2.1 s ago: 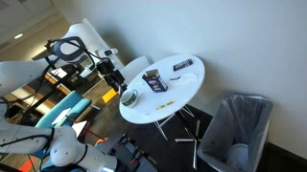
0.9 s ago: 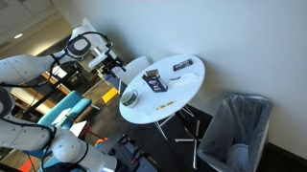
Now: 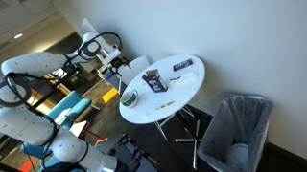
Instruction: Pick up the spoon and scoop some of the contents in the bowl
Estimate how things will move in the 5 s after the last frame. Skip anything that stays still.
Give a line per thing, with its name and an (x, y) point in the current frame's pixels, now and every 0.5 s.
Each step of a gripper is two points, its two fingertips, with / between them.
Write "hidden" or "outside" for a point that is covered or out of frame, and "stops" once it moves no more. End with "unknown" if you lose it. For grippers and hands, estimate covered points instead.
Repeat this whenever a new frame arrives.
gripper: (130, 68)/(122, 76) (134, 73)/(126, 79) (134, 74)/(127, 80) (134, 75)/(128, 81) (135, 75)/(129, 81) (137, 78)/(130, 84) (138, 78)/(132, 84) (139, 78)/(133, 85) (140, 80)/(134, 85) (138, 82)/(136, 84) (138, 82)/(137, 83)

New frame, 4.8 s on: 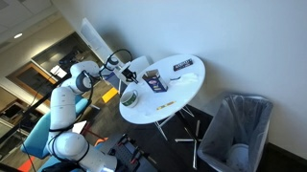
white plastic spoon: (139, 84) (136, 80) (129, 74) (126, 74) (125, 77) (125, 77) (121, 76) (118, 78) (121, 84) (122, 89) (122, 91)
gripper: (138, 82)/(137, 83) (135, 79)/(135, 80) (127, 71)/(127, 72) (124, 71)/(124, 72) (123, 74)/(123, 75) (123, 75)/(122, 76) (118, 70)/(117, 71) (116, 72)/(115, 73) (119, 79)/(119, 80) (120, 83)/(119, 84) (119, 85)/(118, 86)

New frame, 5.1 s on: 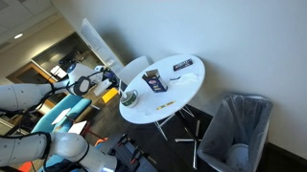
white plastic spoon: (122, 92) (124, 91) (125, 90) (125, 92) (126, 93) (127, 94) (128, 96) (128, 96) (127, 98) stops
gripper: (119, 86)/(118, 87) (120, 84)/(119, 85) (122, 84)/(121, 84) (122, 85)/(121, 86) (123, 86)/(122, 87) (124, 88)/(123, 89) (126, 91)/(125, 91) (126, 91)/(125, 92) (126, 93)/(125, 94) (126, 95)/(125, 96) (126, 96)/(125, 97)

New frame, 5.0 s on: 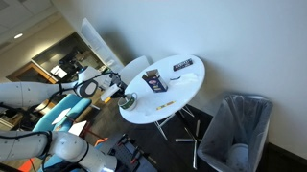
white plastic spoon: (126, 99) (125, 102) (125, 102) (125, 102) (124, 99) (124, 97) (123, 94) (123, 91) (124, 88) (129, 84) (134, 83)
gripper: (126, 96)/(125, 97) (124, 99)/(123, 99) (124, 99)/(123, 100) (125, 98)/(124, 99) (124, 95)/(123, 96) (122, 92)/(121, 93) (122, 90)/(121, 91) (123, 89)/(122, 90) (123, 84)/(122, 85) (128, 79)/(127, 80) (134, 79)/(133, 80)

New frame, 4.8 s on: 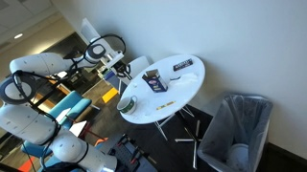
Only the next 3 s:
white plastic spoon: (133, 83) (136, 84) (139, 86) (142, 88) (144, 90) stops
gripper: (132, 78)/(131, 79) (136, 81)/(135, 82) (139, 83)/(138, 84) (142, 86)/(141, 86) (144, 87)/(143, 88) (146, 85)/(141, 88) (140, 77)/(132, 84)

